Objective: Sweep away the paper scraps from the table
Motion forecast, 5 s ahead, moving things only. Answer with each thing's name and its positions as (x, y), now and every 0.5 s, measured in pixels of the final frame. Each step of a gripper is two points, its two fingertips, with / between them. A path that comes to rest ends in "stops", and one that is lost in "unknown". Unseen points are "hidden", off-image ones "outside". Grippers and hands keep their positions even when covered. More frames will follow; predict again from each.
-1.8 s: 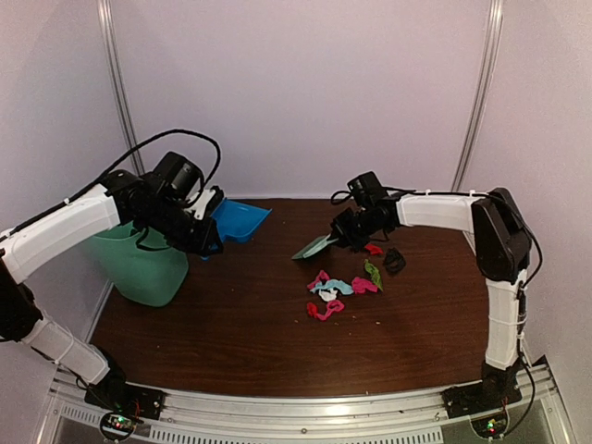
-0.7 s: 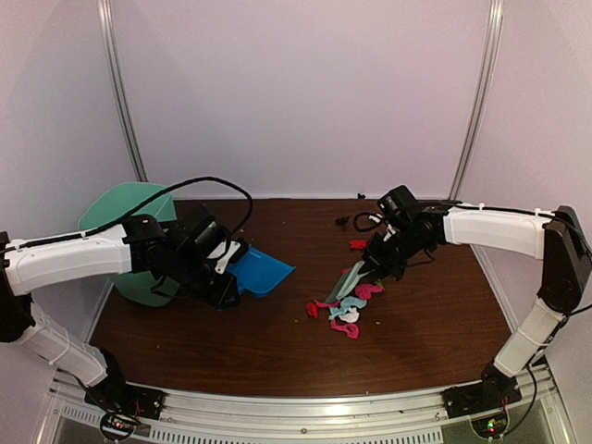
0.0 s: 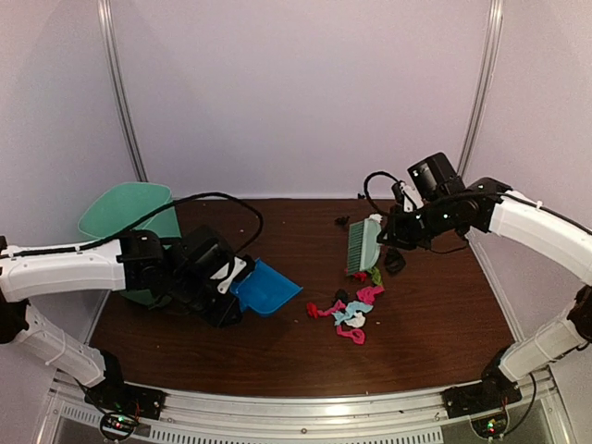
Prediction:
blue dustpan: (263, 289) (270, 310) (279, 324) (284, 331) (287, 333) (290, 336) (286, 334) (286, 335) (289, 340) stops
mint green hand brush: (365, 245) (362, 248) (359, 259) (348, 272) (332, 284) (317, 296) (311, 296) (346, 278) (384, 283) (386, 298) (366, 303)
small red paper wad: (312, 310) (312, 310) (312, 310) (308, 312) (302, 317) (295, 321) (276, 336) (279, 340) (283, 346) stops
black paper wad: (340, 297) (340, 297) (340, 297) (333, 302) (321, 311) (309, 320) (296, 333) (299, 342) (301, 348) stops
light blue paper scrap: (352, 311) (352, 311) (352, 311) (350, 312) (349, 314) (347, 316) (347, 316) (347, 316) (347, 316) (346, 317) (339, 319)
thin pink paper strip: (331, 309) (331, 309) (331, 309) (329, 313) (325, 320) (321, 326) (325, 328) stops
crumpled pink paper wad: (369, 294) (369, 294) (369, 294) (362, 295) (349, 297) (337, 299) stops
robot's left gripper: (236, 316)/(238, 318) (238, 331)/(240, 332) (246, 339)/(248, 341) (253, 343)/(255, 345) (257, 346)/(258, 348) (258, 346)/(259, 348) (253, 346)/(255, 348) (252, 349)/(254, 351) (255, 354)/(256, 356) stops
robot's right gripper: (379, 240)/(381, 241) (379, 243)/(381, 242) (367, 257)/(369, 256) (363, 267)/(365, 266) (344, 280)/(346, 279) (329, 292)/(331, 291) (326, 292)/(328, 292) (359, 275)/(361, 275) (396, 279)/(399, 279) (397, 295)/(399, 295) (377, 303)/(379, 302)

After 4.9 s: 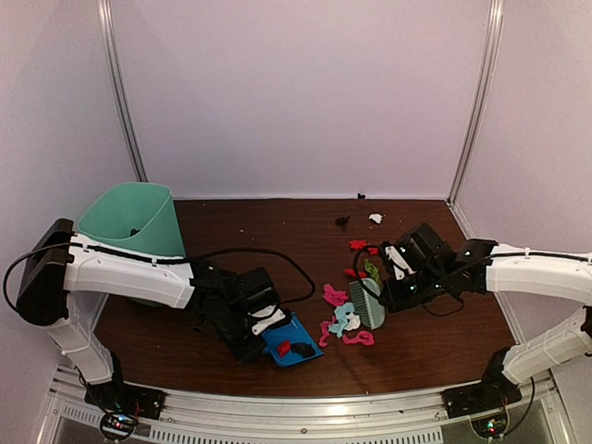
mint green hand brush: (368, 302) (353, 309) (335, 314) (322, 316) (326, 317) (352, 307) (374, 312) (367, 322) (342, 328) (340, 322) (347, 308)
small red paper wad: (283, 348) (284, 348) (284, 348) (283, 349) (282, 350) (282, 354) (281, 359) stops
black paper wad: (302, 350) (303, 350) (302, 351) (301, 351) (297, 351) (300, 355) (300, 360) (301, 362) (302, 362) (300, 361) (297, 360)
light blue paper scrap: (341, 318) (323, 325) (306, 328) (296, 330) (293, 331) (307, 326) (310, 326) stops
white paper wad: (352, 322) (335, 329) (324, 338) (317, 346) (314, 353) (328, 368) (333, 374) stops
thin pink paper strip: (326, 331) (313, 338) (306, 343) (299, 341) (293, 343) (304, 345) (309, 347) (312, 348) (312, 348) (306, 348) (303, 348)
looped pink paper scrap: (359, 339) (352, 344) (352, 344) (352, 344) (352, 344) (352, 344) (352, 344) (345, 349) (336, 359) (334, 364) (335, 364)
robot's right gripper: (380, 301)/(382, 301) (363, 308)/(365, 308) (348, 313)/(350, 312) (337, 314)/(338, 314) (343, 313)/(345, 313) (367, 303)/(369, 303) (394, 305)/(396, 304) (384, 317)/(386, 316) (355, 326)/(357, 325) (353, 320)/(355, 320) (369, 297)/(370, 297)

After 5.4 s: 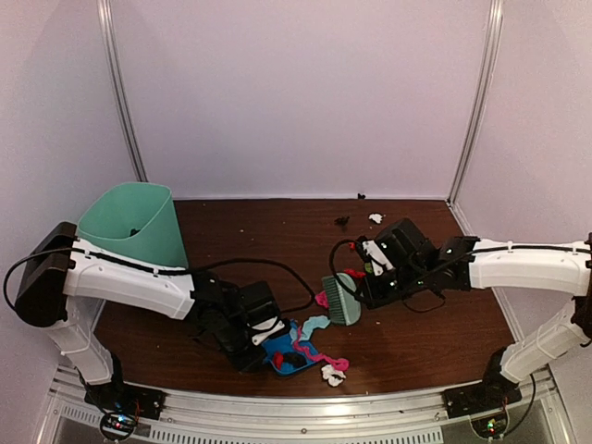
blue dustpan: (288, 349) (289, 348) (290, 347) (288, 347) (280, 352) (284, 368) (297, 367) (306, 365) (312, 358) (311, 341) (309, 323)
mint green hand brush: (343, 298) (328, 306) (324, 309) (338, 310) (371, 320) (378, 343) (362, 352) (350, 352) (349, 350) (351, 332) (353, 308)
small red paper wad: (278, 360) (278, 359) (279, 358) (277, 358) (268, 362) (269, 374) (281, 374) (291, 373) (301, 369) (302, 353) (300, 336)
black paper wad: (294, 359) (295, 358) (296, 357) (294, 357) (285, 364) (287, 378) (298, 378) (308, 376) (315, 371) (314, 355) (314, 337)
light blue paper scrap: (311, 327) (298, 330) (293, 331) (292, 331) (292, 336) (299, 351) (308, 351) (310, 350) (310, 346) (312, 328) (313, 307)
white paper wad: (333, 375) (333, 375) (333, 375) (333, 375) (333, 375) (333, 375) (334, 373) (332, 371) (329, 368) (326, 352) (324, 334)
thin pink paper strip: (302, 347) (303, 348) (304, 349) (303, 350) (297, 353) (300, 363) (306, 361) (311, 358) (311, 354) (310, 338) (307, 319)
looped pink paper scrap: (335, 364) (336, 363) (337, 363) (336, 362) (333, 362) (333, 363) (326, 358) (321, 353) (320, 349) (319, 334) (316, 316)
robot's left gripper: (255, 366)/(256, 368) (256, 365)/(257, 367) (258, 364)/(260, 366) (256, 363)/(258, 365) (242, 366)/(244, 369) (244, 375)/(244, 378) (257, 376)/(258, 378) (267, 375)/(268, 377) (280, 371)/(281, 373) (282, 360)/(283, 363) (281, 343)/(282, 345)
robot's right gripper: (357, 295)/(359, 295) (344, 299)/(345, 299) (334, 314)/(336, 314) (358, 303)/(360, 302) (388, 317)/(390, 316) (394, 339)/(396, 339) (379, 349)/(380, 349) (366, 342)/(368, 342) (365, 338)/(367, 338) (366, 323)/(368, 323) (371, 294)/(373, 294)

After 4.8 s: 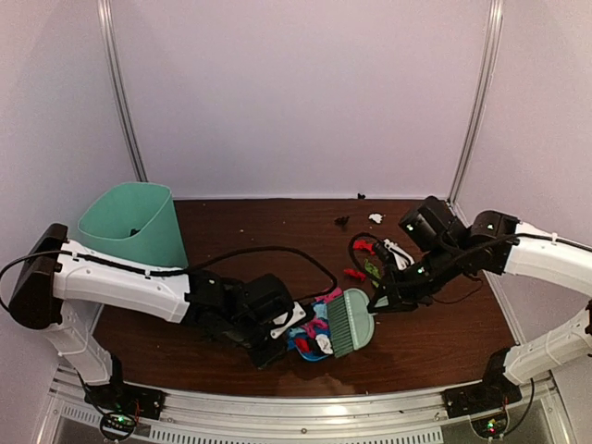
blue dustpan: (311, 331) (306, 312) (291, 286) (267, 243) (224, 194) (184, 160) (164, 155) (150, 153) (139, 152) (134, 154) (138, 139)
mint green hand brush: (352, 321) (356, 295) (366, 277) (372, 265) (366, 265) (362, 267) (362, 271) (364, 274) (368, 276) (369, 277) (373, 258)
small red paper wad: (302, 344) (297, 326) (280, 300) (256, 257) (217, 207) (177, 170) hidden hidden hidden hidden hidden
black paper wad: (314, 346) (311, 327) (294, 299) (271, 254) (229, 199) (187, 158) (164, 149) (152, 145) hidden (122, 229) hidden
light blue paper scrap: (313, 317) (309, 294) (290, 266) (261, 221) (213, 176) (168, 147) hidden hidden hidden hidden hidden
white paper wad: (324, 343) (321, 322) (303, 293) (279, 244) (234, 189) (187, 148) (159, 143) (136, 148) (119, 158) hidden hidden
thin pink paper strip: (310, 328) (302, 308) (282, 282) (254, 239) (208, 192) (165, 161) (147, 161) (135, 162) (128, 161) hidden hidden
looped pink paper scrap: (319, 325) (311, 305) (291, 279) (263, 235) (217, 187) (172, 156) (151, 158) (137, 160) (129, 160) hidden hidden
robot's left gripper: (281, 351)/(283, 353) (278, 336)/(280, 338) (261, 317)/(263, 319) (244, 271)/(246, 272) (205, 217)/(207, 216) (175, 194)/(178, 192) (159, 186)/(160, 184) (150, 178)/(151, 175) (143, 170)/(143, 167) (140, 165)/(140, 162) (142, 145)/(141, 142)
robot's right gripper: (369, 310)/(371, 311) (374, 286)/(376, 286) (385, 266)/(387, 266) (389, 256)/(391, 256) (381, 255)/(383, 256) (378, 259)/(380, 259) (376, 263)/(378, 263) (381, 267)/(383, 267) (384, 268)/(386, 268) (386, 269)/(388, 270) (385, 265)/(387, 265)

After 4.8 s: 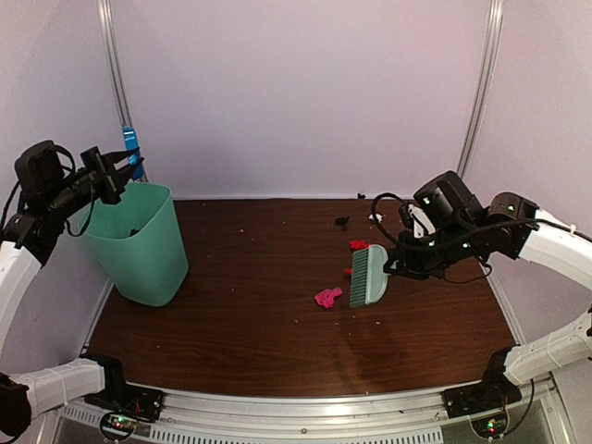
blue dustpan: (133, 152) (147, 113) (160, 116) (186, 128) (202, 138) (214, 146) (234, 156) (254, 172) (265, 193) (274, 214) (279, 238)
mint green hand brush: (371, 275) (377, 223) (380, 195) (369, 198) (358, 208) (362, 232) (367, 271) (387, 230) (390, 238) (399, 254) (411, 264)
long red paper scrap: (365, 247) (365, 247) (365, 247) (365, 247) (366, 247) (368, 248) (375, 275) (376, 277) (376, 279) (376, 280) (377, 283)
short red paper scrap: (355, 274) (355, 274) (355, 274) (355, 274) (355, 274) (355, 274) (361, 294) stops
green paper scrap: hidden (373, 275) (373, 275) (373, 275) (373, 275) (373, 275) (384, 298) stops
large black paper scrap: hidden (394, 261) (394, 261) (394, 261) (394, 261) (394, 261) (394, 261) (394, 261) (397, 266) (401, 272) (408, 284)
small black paper scrap: (342, 222) (342, 222) (342, 222) (342, 222) (343, 225) (346, 242) (353, 285) (354, 290) stops
small white paper scrap: (376, 218) hidden (376, 218) (376, 218) (376, 220) (380, 228) (383, 234) (383, 235) hidden hidden hidden
robot's left gripper: (141, 155)/(140, 152) (154, 124)/(154, 120) (161, 141)/(162, 138) (184, 159)/(186, 158) (194, 171)/(197, 170) (205, 178)/(207, 177) (221, 187)/(223, 187) (237, 207)/(240, 207) (249, 229)/(252, 229) (254, 243)/(256, 244) (247, 270)/(250, 271)
robot's right gripper: (386, 268)/(389, 268) (391, 219)/(393, 220) (397, 187)/(398, 188) (383, 189)/(384, 191) (370, 201)/(370, 203) (374, 225)/(375, 227) (381, 261)/(382, 263) (402, 222)/(403, 224) (396, 216)/(397, 218) (406, 239)/(407, 241) (429, 265)/(430, 267)

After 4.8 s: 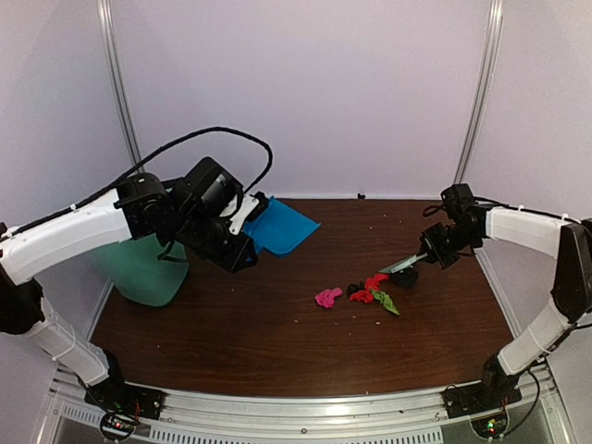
blue dustpan: (279, 228) (277, 258) (277, 284) (279, 303) (280, 315) (285, 318) (288, 318) (280, 319) (268, 321) (261, 323) (273, 320)
mint green hand brush: (404, 265) (424, 262) (429, 259) (413, 266) (395, 273) (372, 275) (355, 276) (356, 276) (362, 266) (358, 264) (336, 273)
crumpled pink paper wad: (327, 298) (327, 298) (327, 298) (327, 298) (327, 298) (320, 297) (309, 299) (304, 304) stops
long red paper scrap: (376, 281) (380, 287) (383, 291) (383, 291) (377, 289) (359, 286) (342, 291) (338, 291) (338, 291) (338, 291) (332, 296)
short red paper scrap: (362, 296) (360, 297) (359, 298) (359, 298) (354, 298) (338, 298) (323, 305) (321, 308) stops
green paper scrap: (385, 301) (385, 301) (385, 302) (385, 302) (378, 300) (362, 299) (347, 304) stops
large black paper scrap: (404, 277) (415, 298) (422, 312) stops
small black paper scrap: (354, 290) (355, 289) (355, 289) (355, 289) (353, 289) (343, 288) (327, 290) (324, 294) (324, 294) stops
robot's left gripper: (251, 259)/(253, 260) (245, 289)/(247, 291) (243, 304)/(245, 306) (244, 320)/(246, 323) (242, 329)/(243, 331) (251, 327)/(252, 329) (253, 326)/(254, 328) (248, 328)/(249, 330) (234, 334)/(235, 336) (227, 337)/(228, 339) (242, 331)/(243, 333)
robot's right gripper: (419, 256)/(420, 258) (446, 277)/(447, 278) (441, 250)/(443, 251) (422, 259)/(425, 259) (401, 269)/(403, 268) (376, 270)/(378, 269) (362, 272)/(364, 271) (363, 271)/(365, 270) (368, 258)/(370, 257) (366, 259)/(368, 258) (342, 267)/(344, 266)

